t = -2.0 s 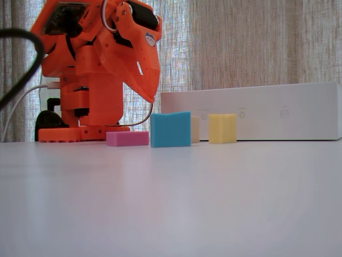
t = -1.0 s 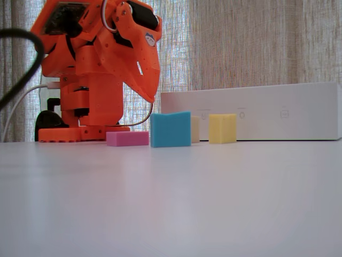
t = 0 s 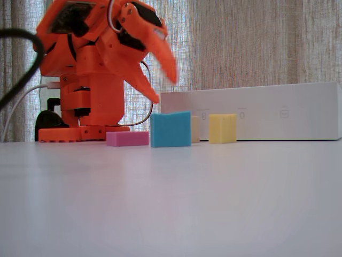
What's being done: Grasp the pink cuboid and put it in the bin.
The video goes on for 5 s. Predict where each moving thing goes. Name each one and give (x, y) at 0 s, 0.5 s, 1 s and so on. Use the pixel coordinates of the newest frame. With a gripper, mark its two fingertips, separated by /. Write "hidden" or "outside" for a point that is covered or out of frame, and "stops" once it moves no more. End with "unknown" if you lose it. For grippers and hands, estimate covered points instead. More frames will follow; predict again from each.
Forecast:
orange gripper: (157, 103)/(175, 84) outside outside outside (146, 68)/(169, 53) (131, 92)/(155, 85) (119, 93)/(158, 86) (97, 102)/(140, 95) (100, 124)/(143, 118) (106, 134)/(154, 128) (107, 141)/(151, 138)

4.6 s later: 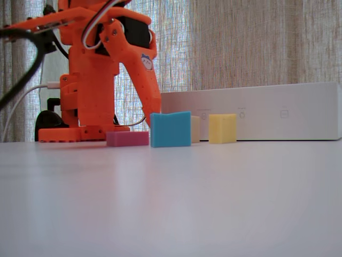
pink cuboid: (127, 139) (127, 139) (125, 139) (116, 133) (143, 26) (204, 33) (244, 57) hidden hidden hidden hidden
orange gripper: (107, 137)/(156, 132) (107, 142)/(150, 140) (106, 142)/(143, 143) (103, 136)/(129, 138) outside outside (231, 66)/(257, 52) outside outside (109, 23)/(112, 21) (112, 65)/(115, 63)

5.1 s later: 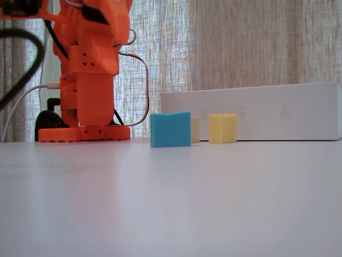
orange gripper: (113, 75)/(115, 74) (108, 104)/(110, 103) stops

